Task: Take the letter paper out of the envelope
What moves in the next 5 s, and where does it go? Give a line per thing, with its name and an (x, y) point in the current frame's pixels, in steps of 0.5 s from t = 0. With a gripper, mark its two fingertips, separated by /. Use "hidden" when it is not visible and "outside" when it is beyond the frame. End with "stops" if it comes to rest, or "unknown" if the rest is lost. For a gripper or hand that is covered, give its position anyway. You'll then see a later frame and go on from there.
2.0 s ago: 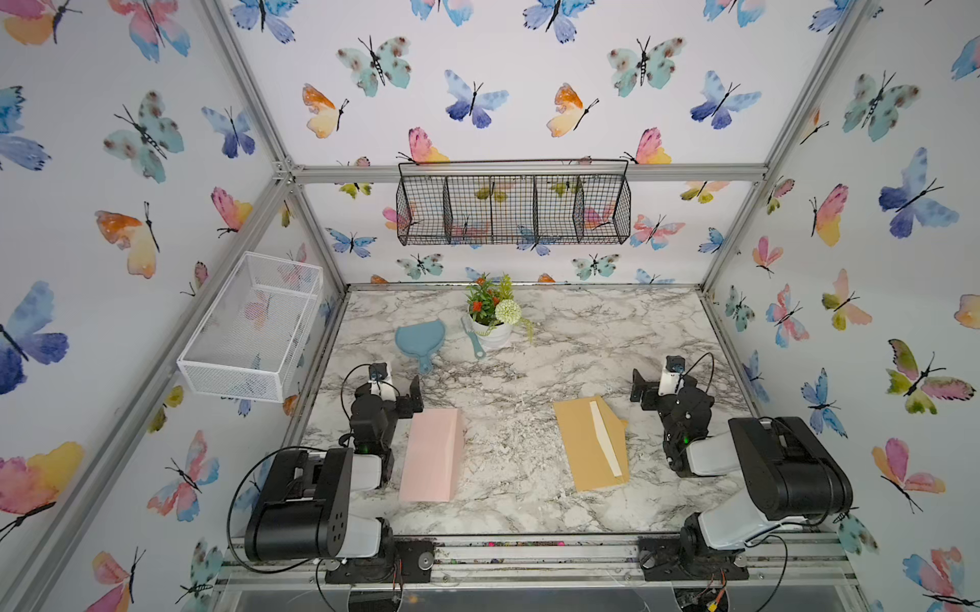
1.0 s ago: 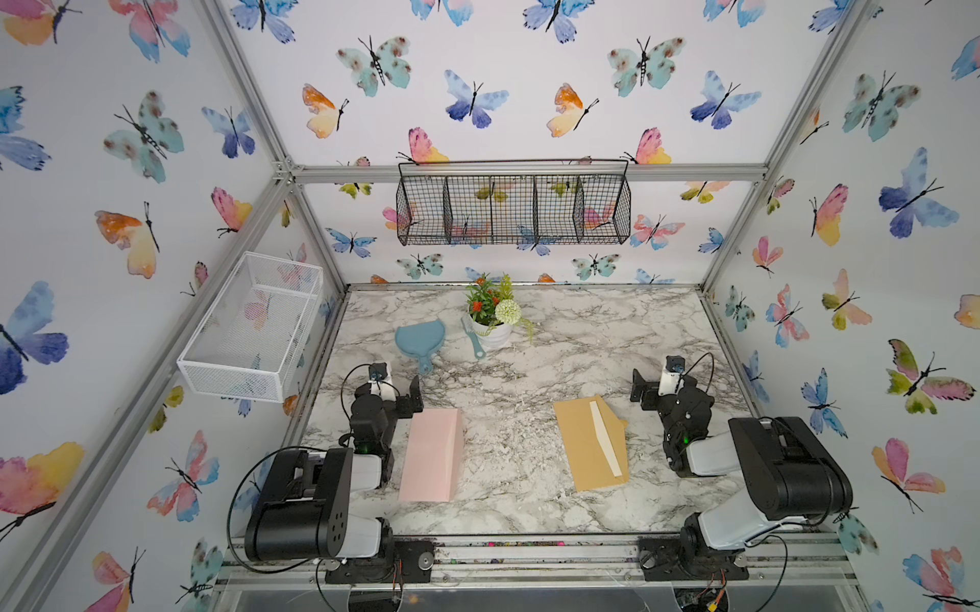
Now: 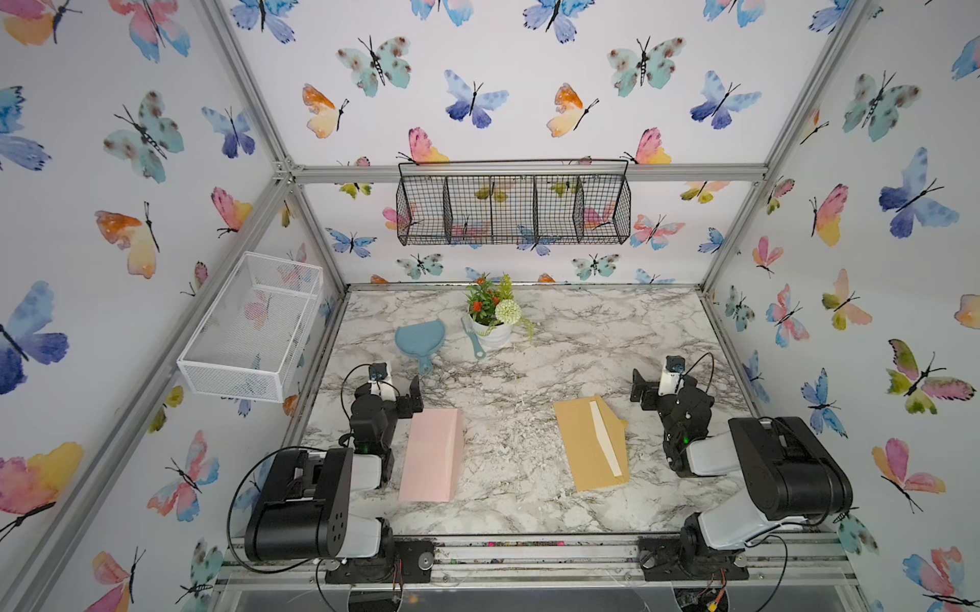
pink envelope: (433, 454) (433, 454) (433, 454) (433, 454) (433, 454) (433, 453) (469, 420) (498, 397) (482, 412) (476, 414) (464, 427)
robot's left gripper: (380, 378)/(417, 377) (381, 378)/(417, 377) (397, 371)/(429, 366) (385, 415)/(417, 400) (389, 419)/(420, 404) (387, 420)/(418, 405) (402, 414)/(430, 403) (449, 414)/(465, 416) (453, 411)/(466, 419) (450, 411)/(464, 415) (458, 413)/(458, 413)
robot's right gripper: (635, 371)/(674, 370) (639, 368)/(673, 367) (527, 367)/(546, 359) (462, 440)/(484, 433) (448, 471)/(471, 464) (445, 464)/(457, 460) (481, 438)/(483, 437) (527, 400)/(528, 399) (507, 418)/(508, 417) (504, 423)/(505, 422) (503, 421)/(513, 414)

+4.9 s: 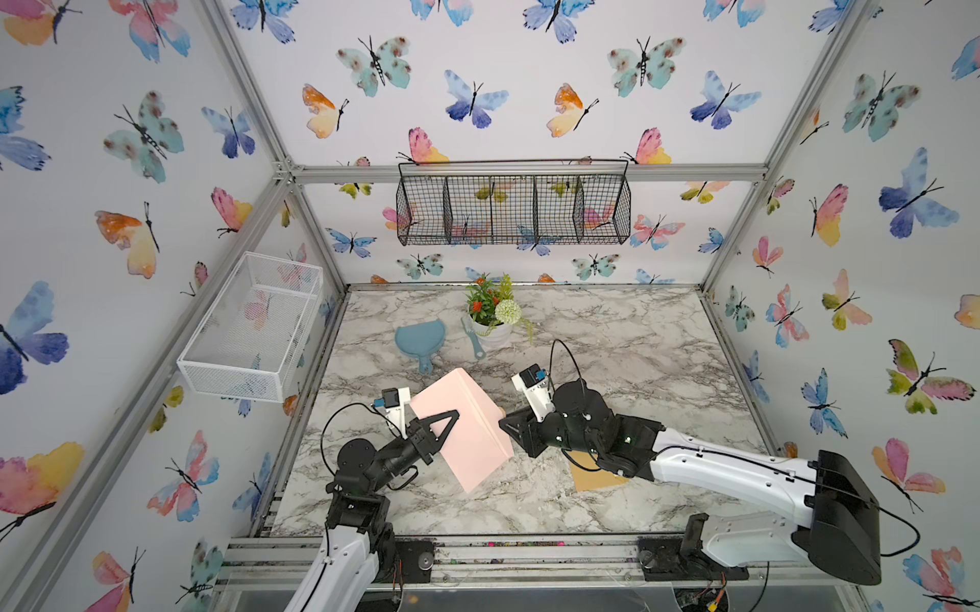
pink envelope: (464, 428) (464, 424) (469, 429) (470, 430) (470, 430) (478, 423) (506, 401) (495, 407) stops
cream letter paper: hidden hidden hidden hidden hidden hidden (506, 401) (495, 407) (490, 409) stops
robot's right gripper: (500, 423)/(506, 418) (489, 433)/(499, 424) (493, 422)/(503, 414) (487, 424)/(494, 416) (484, 427)/(486, 424) (494, 421)/(494, 420) (523, 403)/(524, 402) (510, 407)/(510, 407) (512, 408)/(513, 407) (528, 401)/(529, 400) (515, 409)/(518, 406)

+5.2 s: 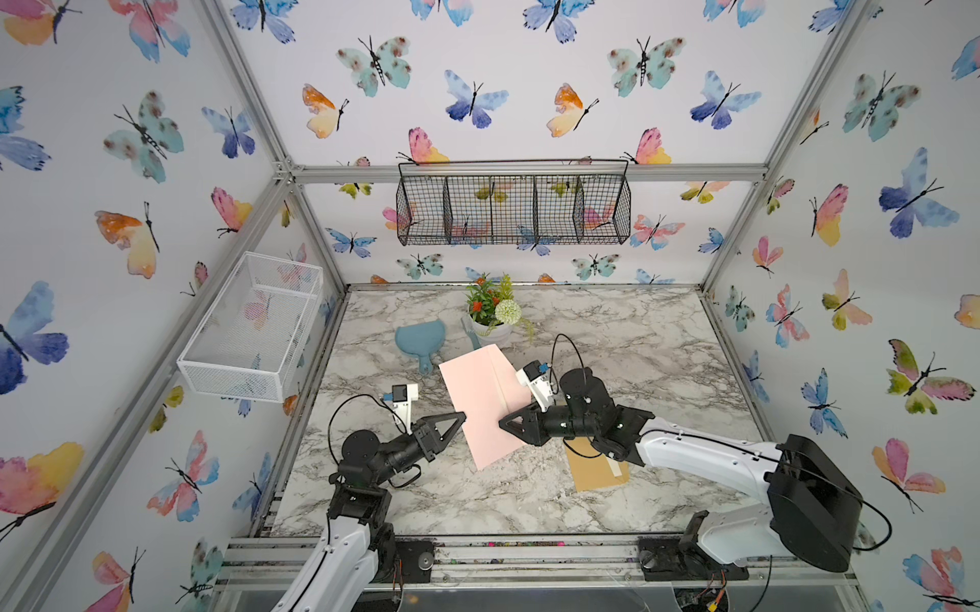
robot's right gripper: (500, 422)/(505, 419) (498, 404)/(507, 399) (494, 402)/(499, 398) (508, 400)/(508, 399) (517, 392)/(517, 392) (542, 382)/(544, 380) (499, 400)/(505, 394) (496, 396)/(503, 391) (491, 400)/(498, 395) (499, 408)/(502, 406) (505, 402)/(505, 401)

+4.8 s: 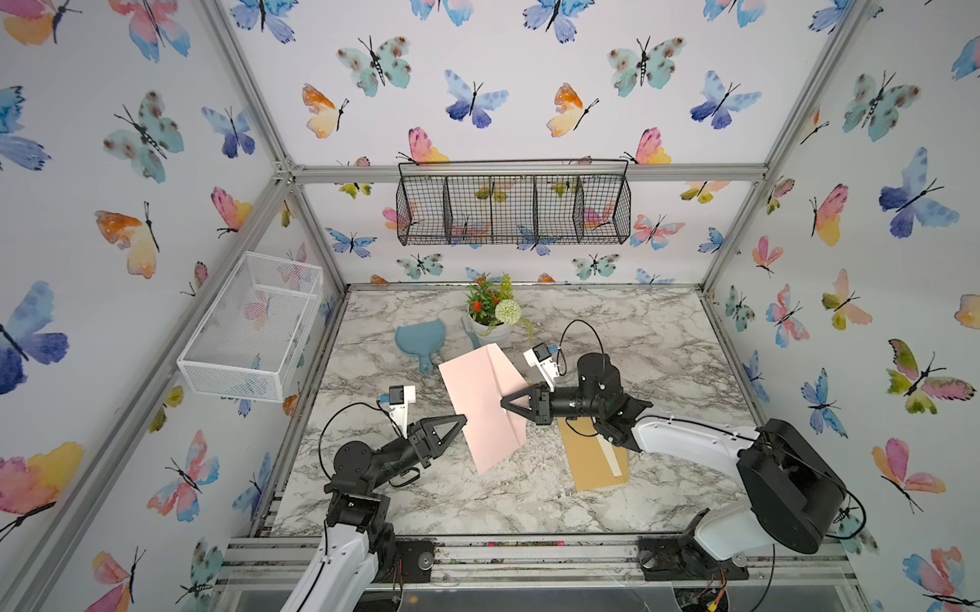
pink envelope: (485, 405) (514, 393) (505, 402) (487, 413) (485, 413) (481, 405) (480, 405) (478, 405) (482, 405) stops
cream letter paper: (485, 405) (514, 393) (505, 402) (487, 413) (485, 413) (481, 405) (480, 405) (478, 405) (482, 405) stops
robot's right gripper: (500, 405)/(501, 404) (532, 392)/(533, 391) (533, 394)/(533, 394) (507, 407)/(507, 407) (507, 407)/(508, 407) (524, 396)/(526, 395) (510, 396)/(513, 393) (497, 399)/(504, 394) (492, 396)/(493, 395) (497, 397)/(497, 396) (501, 397)/(501, 397)

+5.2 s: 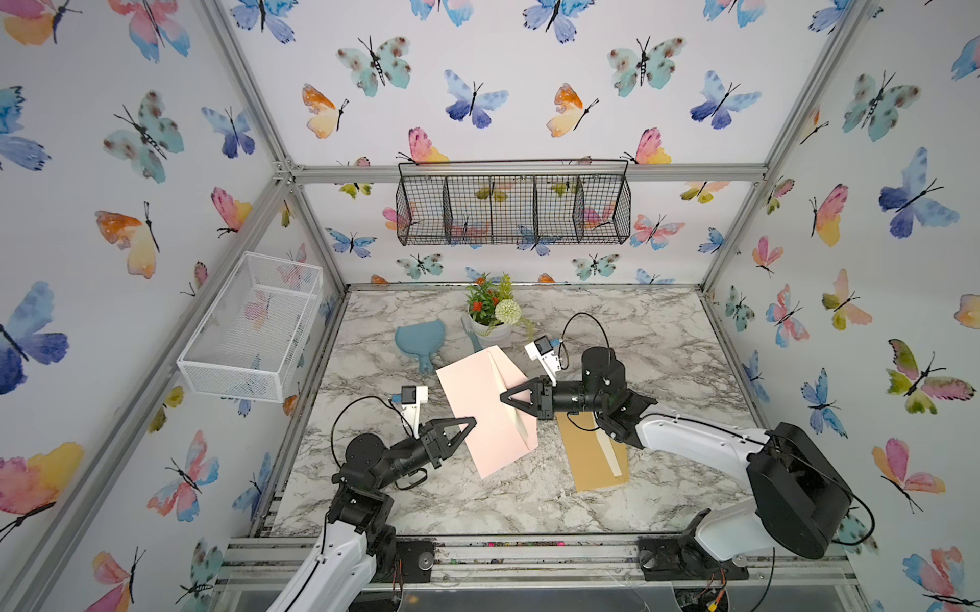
pink envelope: (488, 410) (488, 410) (490, 412) (490, 411) (490, 410) (486, 407) (485, 404) (487, 402) (486, 401) (458, 399) (404, 408)
cream letter paper: (488, 410) (488, 410) (490, 412) (490, 411) (490, 410) (486, 407) (485, 404) (488, 401) (507, 390) (541, 377) (540, 399)
robot's left gripper: (474, 419)/(474, 419) (474, 420)/(474, 420) (474, 421)/(474, 421) (473, 419)/(474, 419) (473, 419)/(474, 419) (473, 417)/(474, 418) (473, 415)/(473, 416) (472, 414)/(473, 415) (472, 416)/(472, 416) (451, 408)/(452, 408) (392, 421)/(399, 411)
robot's right gripper: (502, 396)/(502, 396) (508, 394)/(508, 394) (510, 395)/(510, 395) (525, 390)/(526, 388) (540, 377)/(543, 375) (509, 401)/(517, 395) (500, 399)/(503, 395) (503, 396)/(503, 395) (516, 391)/(516, 390) (567, 371)/(568, 370) (558, 396)/(559, 395)

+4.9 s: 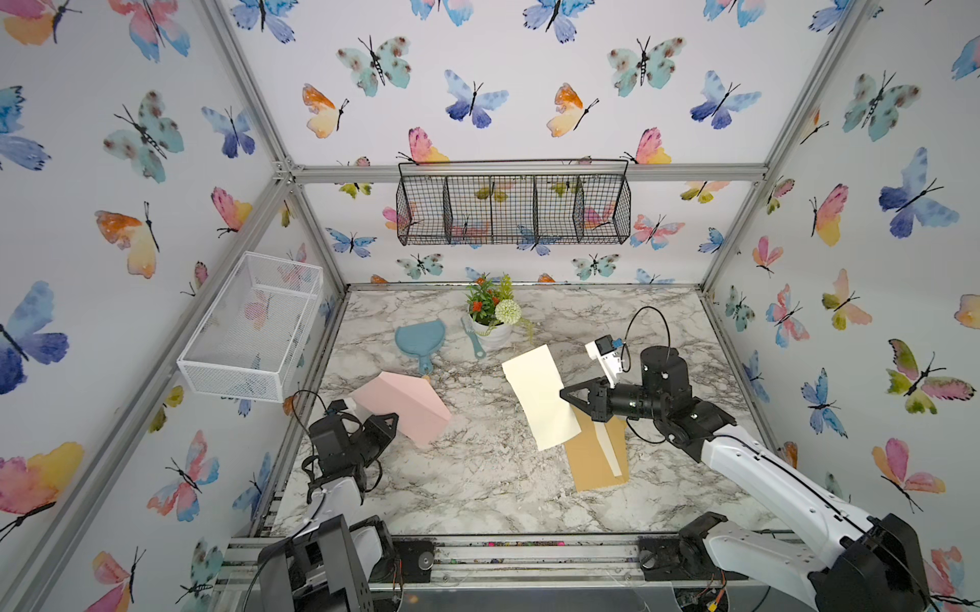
cream letter paper: (542, 398) (533, 402) (530, 402) (507, 412) (502, 405) (491, 412) (478, 414) (477, 416) (486, 419) (492, 421) (498, 424)
robot's left gripper: (396, 418)/(399, 414) (387, 419)/(397, 405) (384, 423)/(393, 412) (464, 418)/(470, 418) (478, 419)/(485, 420) (479, 417)/(484, 418) (478, 417)/(478, 417) (475, 419)/(475, 419) (476, 418)/(476, 418) (470, 421)/(470, 421) (470, 430)/(470, 430)
robot's right gripper: (561, 393)/(561, 393) (554, 397)/(554, 397) (550, 398)/(550, 398) (529, 405)/(529, 405) (524, 399)/(524, 398) (514, 409)/(514, 409) (504, 407)/(509, 403) (500, 401)/(522, 392) (507, 416)/(517, 412) (528, 407)/(529, 406) (530, 417)/(531, 417)

